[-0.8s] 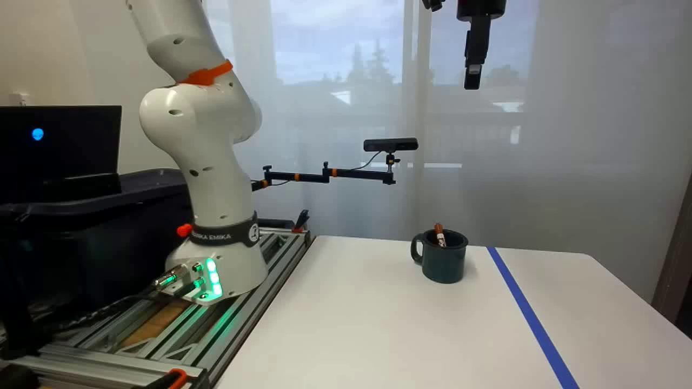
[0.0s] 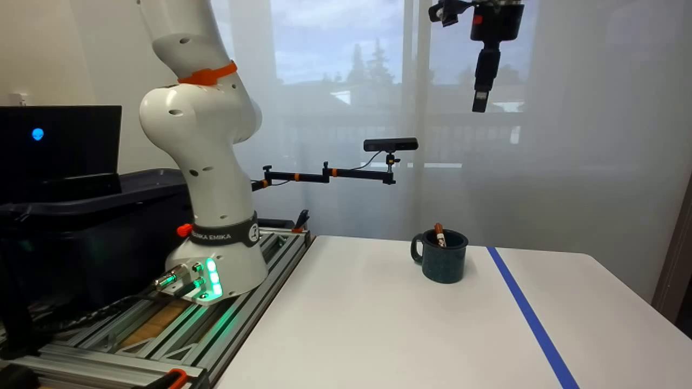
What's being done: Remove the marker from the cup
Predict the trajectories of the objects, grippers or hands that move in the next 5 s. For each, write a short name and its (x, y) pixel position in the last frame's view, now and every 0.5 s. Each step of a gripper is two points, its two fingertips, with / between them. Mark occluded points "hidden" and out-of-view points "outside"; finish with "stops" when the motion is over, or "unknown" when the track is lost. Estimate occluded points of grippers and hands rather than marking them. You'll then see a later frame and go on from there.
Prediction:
gripper: (480, 112)/(482, 102) (469, 138)/(483, 120) (452, 167)/(475, 148) (448, 191)/(474, 174) (445, 205)/(473, 190) (443, 219)/(473, 207) (435, 224)/(461, 216) (434, 227)/(450, 223) (434, 228)/(448, 224) (431, 232)/(444, 229) (437, 227)/(443, 225)

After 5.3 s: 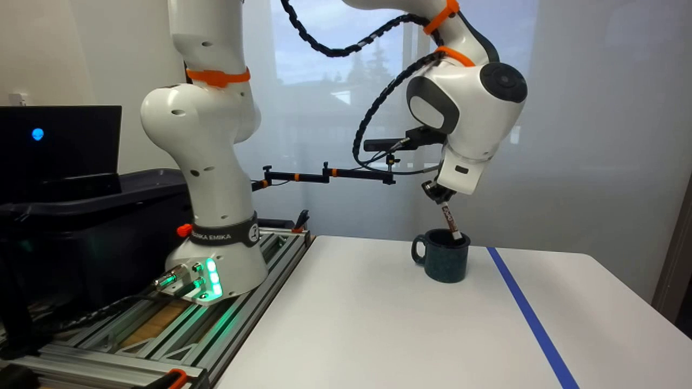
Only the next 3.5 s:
brown and white Expo marker: (450, 218) (453, 228) (446, 267) (446, 296) (455, 307) (462, 314) stops
gripper: (437, 201)/(443, 199) (439, 205)/(446, 202) (427, 244)/(436, 242) (432, 280)/(441, 278) (445, 290)/(454, 287) (437, 293)/(453, 284) (443, 290)/(465, 267) (488, 249)/(487, 231)

